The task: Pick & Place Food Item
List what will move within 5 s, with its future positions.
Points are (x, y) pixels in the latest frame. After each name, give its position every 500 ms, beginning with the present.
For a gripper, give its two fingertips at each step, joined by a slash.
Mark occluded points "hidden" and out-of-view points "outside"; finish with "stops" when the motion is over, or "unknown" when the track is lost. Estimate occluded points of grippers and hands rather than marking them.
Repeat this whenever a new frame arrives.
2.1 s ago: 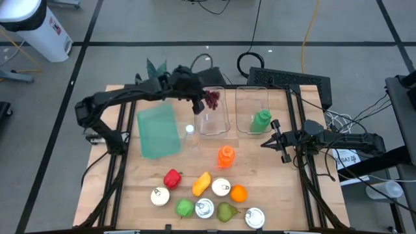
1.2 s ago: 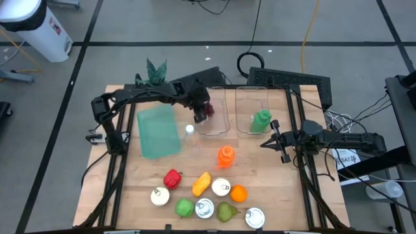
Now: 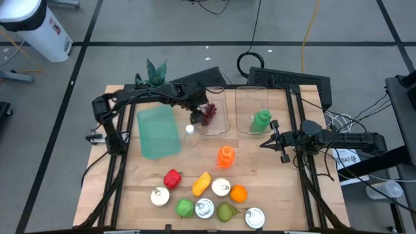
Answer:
robot's left gripper: (199, 102)/(202, 112) (174, 93)/(177, 108) (170, 130)/(170, 132) (183, 158)/(182, 160) (196, 142)/(195, 144) (195, 147)/(195, 149) (195, 147)/(195, 149) (195, 147)/(195, 149) (193, 155)/(193, 158) stops
robot's right gripper: (260, 146)/(260, 146) (260, 146)/(260, 146) (260, 146)/(260, 146) (260, 146)/(260, 146) (261, 146)/(261, 146) (259, 162)/(259, 162) (247, 171)/(247, 171) (237, 176)/(237, 176) (251, 202)/(251, 202) (256, 220)/(256, 220) (256, 211)/(256, 211)

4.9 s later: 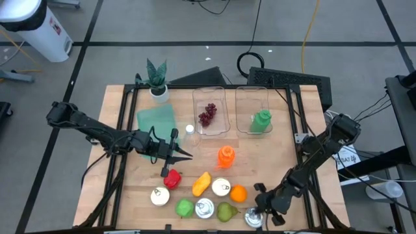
silver tin can: (254, 217) (254, 215) (256, 212) (258, 207) (259, 206) (259, 205) (259, 206) (259, 207) (257, 205) (258, 202) (259, 197)
robot's left gripper: (193, 156)/(193, 159) (193, 157)/(192, 159) (212, 182)/(211, 185) (218, 197)/(217, 199) (217, 198)/(216, 200) (217, 197)/(216, 200) (216, 197)/(215, 199) (215, 196)/(214, 199) (216, 194)/(215, 197) stops
robot's right gripper: (256, 213)/(256, 213) (257, 209)/(257, 209) (258, 207)/(258, 207) (262, 199)/(262, 199) (265, 192)/(265, 192) (263, 188)/(263, 188) (263, 198)/(262, 191) (263, 199)/(262, 191) (262, 189)/(262, 189) (259, 188)/(259, 188) (258, 187)/(258, 187)

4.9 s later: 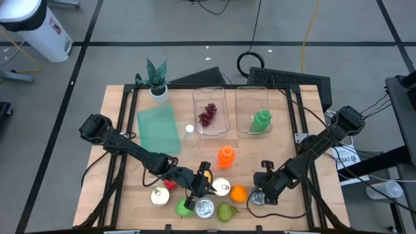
silver tin can: (259, 196) (258, 199) (258, 198) (257, 197) (257, 197) (257, 193) (256, 192) (256, 191) (257, 191) (257, 191) (257, 187)
robot's left gripper: (217, 192)/(216, 194) (217, 192)/(216, 194) (236, 188)/(235, 195) (237, 187)/(233, 201) (232, 192)/(230, 198) (220, 196)/(219, 198) (217, 199)/(215, 202) (219, 193)/(218, 196) (228, 197)/(226, 200) (231, 194)/(226, 205) (236, 188)/(229, 206)
robot's right gripper: (258, 186)/(258, 186) (258, 190)/(258, 190) (258, 189)/(258, 189) (264, 212)/(264, 212) (260, 213)/(257, 203) (263, 205)/(261, 196) (262, 196)/(262, 194) (267, 201)/(267, 201) (266, 199)/(266, 199) (263, 199)/(263, 199) (261, 190)/(261, 190)

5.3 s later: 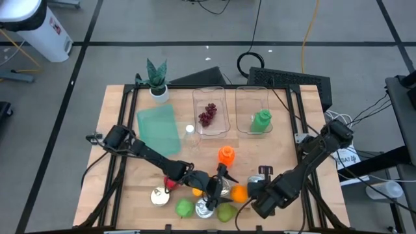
silver tin can: (256, 184) (255, 181) (250, 187) (250, 185) (250, 185) (249, 184) (248, 182) (248, 181) (251, 180) (255, 180) (258, 181)
robot's left gripper: (239, 183)/(233, 201) (250, 175)/(246, 193) (249, 170)/(245, 188) (243, 175)/(239, 192) (230, 188)/(229, 192) (228, 191)/(227, 194) (221, 180)/(220, 183) (208, 173)/(208, 176) (208, 174)/(208, 177) (210, 171)/(210, 174) (222, 178)/(222, 181)
robot's right gripper: (260, 188)/(260, 188) (258, 184)/(258, 184) (255, 179)/(255, 179) (259, 186)/(259, 186) (259, 199)/(256, 190) (260, 190)/(258, 185) (259, 191)/(256, 187) (257, 186)/(256, 183) (260, 183)/(260, 182) (263, 187)/(263, 187) (264, 190)/(264, 190)

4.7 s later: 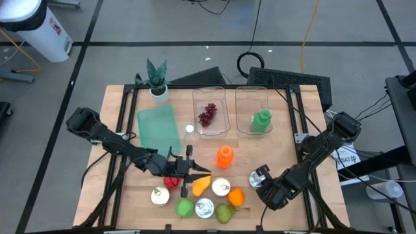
silver tin can: (257, 179) (258, 183) (259, 182) (259, 181) (256, 182) (254, 181) (251, 180) (250, 179) (250, 178) (249, 179) (247, 183)
robot's left gripper: (212, 172)/(212, 175) (229, 184)/(228, 187) (247, 192)/(246, 203) (253, 183)/(251, 200) (253, 180)/(251, 196) (253, 179)/(252, 195) (252, 176)/(251, 193) (251, 170)/(249, 188) (251, 168)/(250, 186) (256, 172)/(254, 186) (254, 179)/(253, 185)
robot's right gripper: (264, 188)/(264, 188) (264, 191)/(264, 191) (265, 191)/(265, 191) (263, 190)/(263, 190) (261, 188)/(261, 188) (260, 185)/(260, 185) (260, 183)/(260, 183) (259, 182)/(259, 182) (257, 182)/(257, 182) stops

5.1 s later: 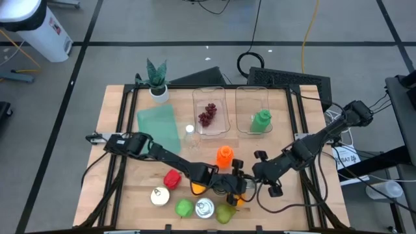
silver tin can: (246, 183) (236, 181) (204, 171) (186, 170) (177, 175) (167, 174) (157, 149) (155, 130) (158, 126) (160, 129) (161, 131)
robot's left gripper: (252, 177)/(251, 183) (241, 177)/(240, 184) (214, 162)/(215, 169) (176, 148)/(179, 154) (173, 139)/(176, 145) (172, 180)/(168, 186) (163, 144)/(163, 150) (161, 125)/(163, 130) (164, 122)/(166, 127) (160, 118)/(162, 123) (158, 118)/(160, 122)
robot's right gripper: (255, 184)/(255, 182) (265, 175)/(262, 169) (259, 177)/(257, 172) (257, 178)/(256, 174) (259, 180)/(257, 176) (258, 181)/(256, 177) (258, 181)/(256, 177) (258, 181)/(256, 177) (258, 180)/(256, 177) (257, 181)/(255, 178) (260, 192)/(257, 189)

